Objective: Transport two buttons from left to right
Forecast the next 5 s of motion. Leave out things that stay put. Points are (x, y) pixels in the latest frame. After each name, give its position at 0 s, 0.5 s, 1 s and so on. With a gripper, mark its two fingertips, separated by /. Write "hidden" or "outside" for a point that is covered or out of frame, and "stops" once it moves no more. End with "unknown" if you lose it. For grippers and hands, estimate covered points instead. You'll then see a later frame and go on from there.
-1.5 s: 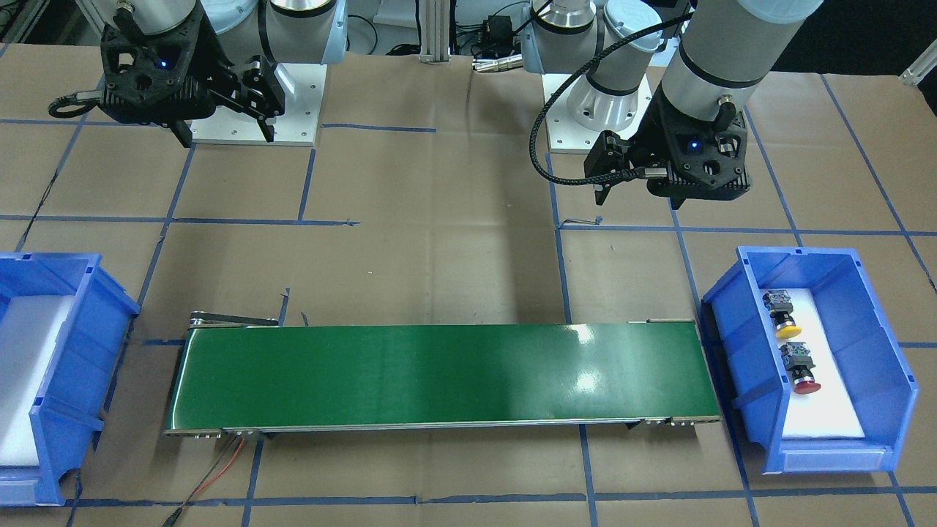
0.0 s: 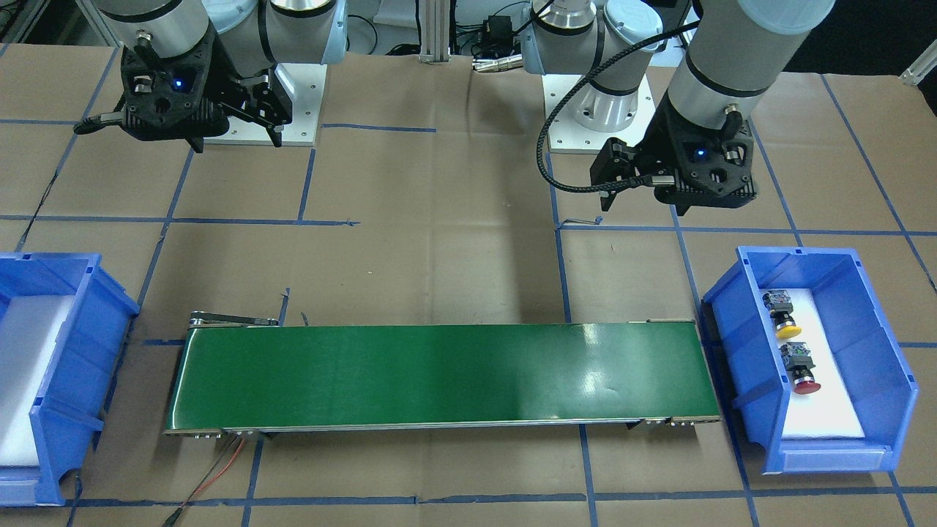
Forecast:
yellow push button: (782, 315) (782, 315) (782, 315) (782, 315) (782, 315) (782, 315) (782, 315) (785, 315) (796, 315) (807, 315) (812, 319)
robot's left gripper: (675, 211)/(607, 206) (800, 228)/(734, 228) (892, 227)/(833, 229) (897, 258)/(840, 261) (862, 288)/(809, 290) (830, 298)/(780, 300) (820, 309)/(770, 309) (804, 314)/(757, 314) (798, 316)/(753, 316) (791, 319)/(771, 320) (848, 318)/(825, 319)

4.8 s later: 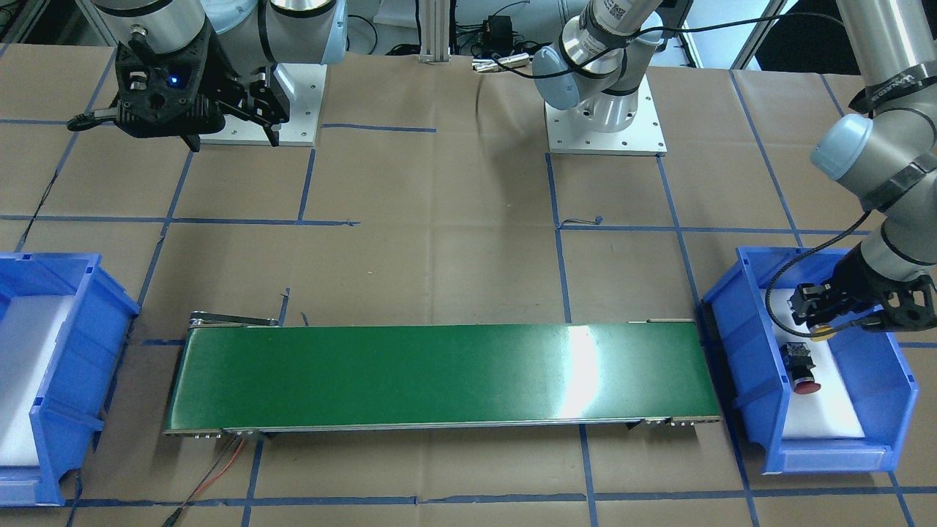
yellow push button: (814, 315) (808, 325) (803, 336) (784, 345) (709, 353) (664, 359) (650, 362) (637, 365) (622, 366) (607, 366) (592, 366)
robot's left gripper: (816, 320)/(794, 321) (894, 310)/(868, 310) (888, 328)/(858, 325) (781, 352)/(751, 350) (694, 357)/(667, 354) (673, 362)/(648, 360) (659, 366)/(634, 363) (687, 369)/(631, 364) (728, 328)/(660, 323) (764, 293)/(694, 290) (841, 290)/(775, 288)

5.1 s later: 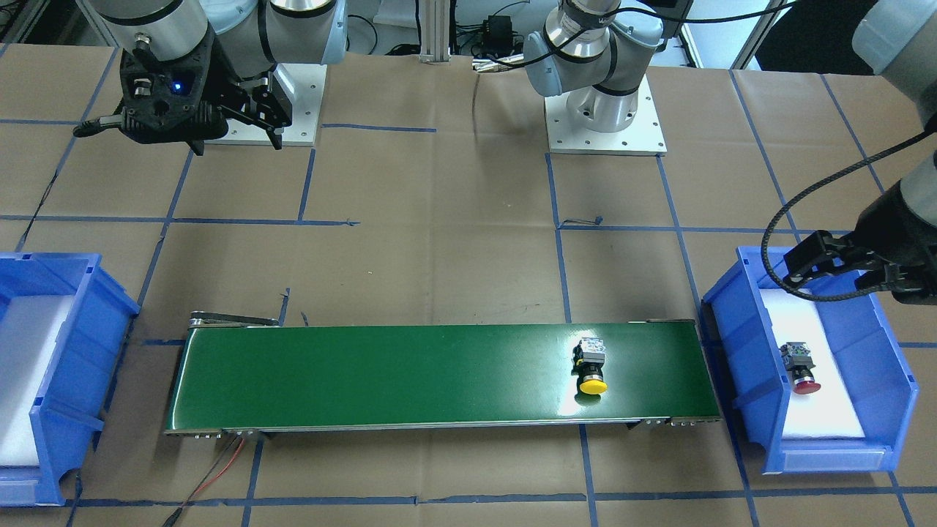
yellow push button: (590, 366) (576, 367) (562, 367) (549, 367) (537, 367) (523, 368) (510, 368) (497, 369) (483, 369) (470, 369) (458, 369)
red push button: (799, 367) (799, 367) (799, 367) (799, 367) (799, 367) (799, 367) (799, 367) (807, 364) (839, 348) (850, 336) (806, 335)
robot's left gripper: (853, 290)/(787, 287) (896, 305)/(832, 302) (888, 343)/(830, 340) (862, 365)/(807, 363) (842, 379)/(789, 377) (829, 380)/(779, 378) (826, 378)/(779, 376) (812, 378)/(792, 378) (837, 375)/(817, 374) (879, 340)/(857, 339) (863, 334)/(839, 333)

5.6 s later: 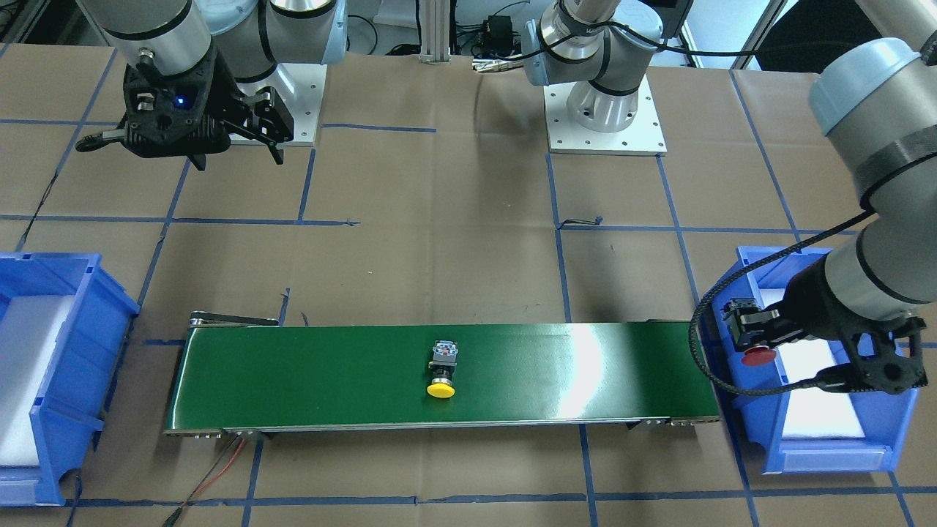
yellow push button: (442, 369) (429, 369) (417, 370) (404, 370) (390, 370) (376, 370) (361, 371) (346, 372) (331, 372) (315, 372) (301, 372)
red push button: (750, 332) (707, 339) (685, 345) (673, 353) (663, 361) (652, 367) (638, 367) (625, 367) (611, 368) (596, 369) (582, 369)
robot's left gripper: (760, 342)/(736, 344) (714, 348)/(692, 350) (693, 353)/(673, 354) (685, 370)/(665, 371) (690, 374)/(657, 377) (721, 366)/(663, 371) (730, 329)/(667, 333) (690, 252)/(622, 252) (682, 229)/(614, 227) stops
robot's right gripper: (279, 160)/(207, 165) (283, 185)/(213, 190) (288, 214)/(217, 220) (296, 231)/(227, 238) (299, 246)/(232, 253) (302, 259)/(237, 266) (304, 278)/(241, 284) (304, 291)/(242, 297) (307, 318)/(244, 324) (308, 347)/(247, 347) (310, 370)/(250, 367)

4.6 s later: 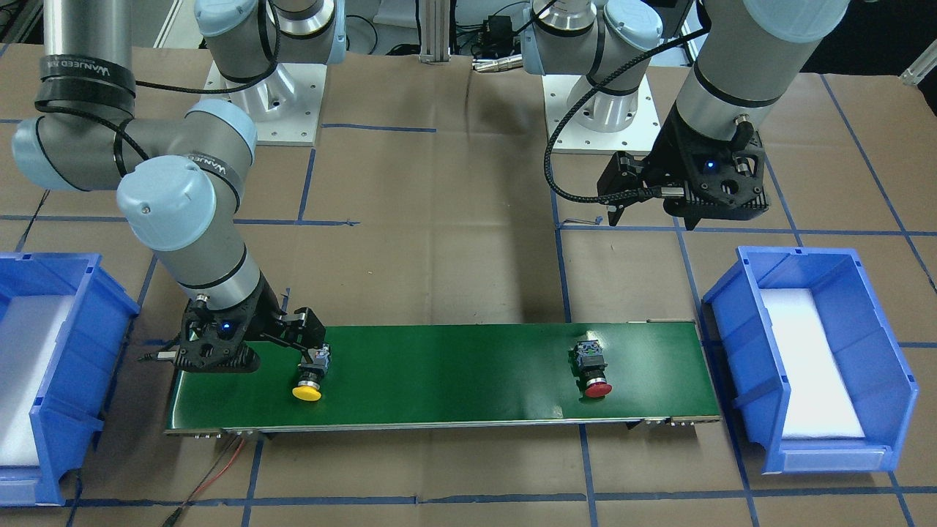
yellow push button: (310, 372) (297, 372) (283, 373) (251, 368) (199, 356) (173, 350) hidden hidden (13, 343) (27, 338) (41, 332)
red push button: (591, 369) (578, 369) (564, 370) (550, 370) (536, 370) (522, 370) (508, 370) (492, 371) (476, 372) (461, 372) (446, 373)
robot's right gripper: (309, 356)/(248, 356) (310, 370)/(251, 367) (310, 371)/(253, 367) (299, 363)/(272, 361) (267, 358)/(239, 356) (103, 303)/(69, 301) outside outside (36, 335)/(6, 339) (61, 326)/(35, 328) (62, 322)/(36, 323)

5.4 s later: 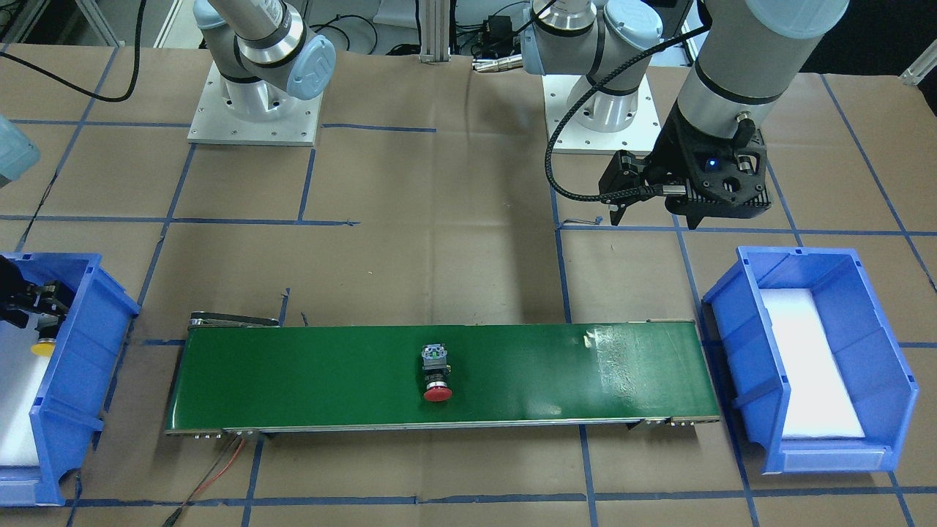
red push button: (435, 373) (419, 373) (404, 373) (389, 373) (374, 374) (357, 375) (342, 375) (327, 375) (312, 375) (296, 376) (284, 376)
robot's right gripper: (68, 319)/(25, 321) (48, 322)/outside outside (22, 290)/outside (180, 284)/(94, 283) (279, 315)/(203, 317) (294, 326)/(226, 323) (301, 347)/(237, 343) (319, 363)/(258, 360) (321, 371)/(265, 367) (320, 370)/(269, 367)

